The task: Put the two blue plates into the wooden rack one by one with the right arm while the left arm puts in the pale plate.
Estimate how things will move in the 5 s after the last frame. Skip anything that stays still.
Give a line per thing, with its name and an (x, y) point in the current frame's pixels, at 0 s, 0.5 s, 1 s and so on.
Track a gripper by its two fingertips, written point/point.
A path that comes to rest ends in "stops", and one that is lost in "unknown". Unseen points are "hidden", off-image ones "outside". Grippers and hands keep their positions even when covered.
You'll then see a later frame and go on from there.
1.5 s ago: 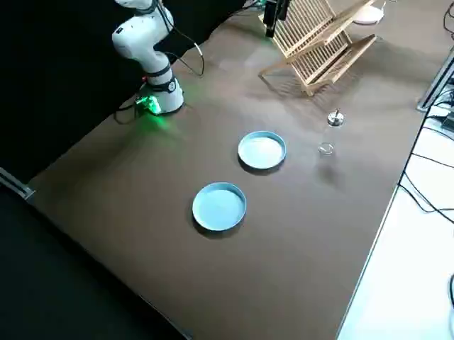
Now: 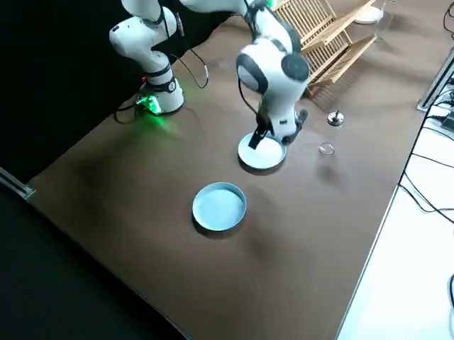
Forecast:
light blue plate: (262, 149) (262, 149) (262, 149) (260, 148) (256, 144) (253, 119) (250, 68) (249, 20) (274, 15) (283, 21) (290, 27)
left gripper: (253, 148)/(270, 137) (249, 159)/(264, 145) (246, 169)/(259, 154) (242, 173)/(252, 159) (239, 162)/(245, 155) (237, 132)/(241, 129) (237, 80)/(241, 78) (238, 31)/(242, 30) (258, 12)/(262, 11) (267, 17)/(271, 16) (273, 23)/(279, 22)

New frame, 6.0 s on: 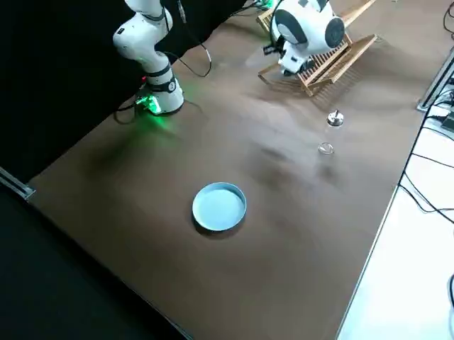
blue plate: (219, 206) (219, 206) (219, 206) (219, 206) (219, 206) (219, 204) (218, 195) (218, 183) (233, 124) (249, 66) (263, 15)
left gripper: (267, 51)/(285, 47) (231, 119)/(251, 114) (200, 180)/(220, 174) (196, 204)/(215, 196) (194, 221)/(209, 213) (198, 218)/(202, 215) (197, 210)/(201, 208) (197, 198)/(201, 196) (215, 137)/(219, 135) (233, 75)/(238, 74) (250, 22)/(254, 21)

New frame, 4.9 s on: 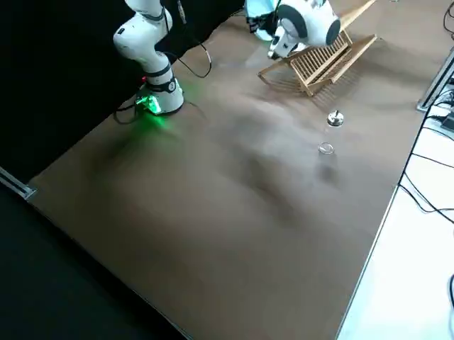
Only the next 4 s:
blue plate: (262, 15) (271, 17) (280, 19) (287, 21) (289, 26) (291, 30) stops
left gripper: (249, 22)/(253, 21) (257, 20)/(261, 19) (264, 19)/(269, 18) (270, 22)/(276, 20) (273, 36)/(281, 31) (275, 50)/(287, 42) (275, 48)/(289, 36) (273, 31)/(288, 15) (271, 21)/(287, 3)

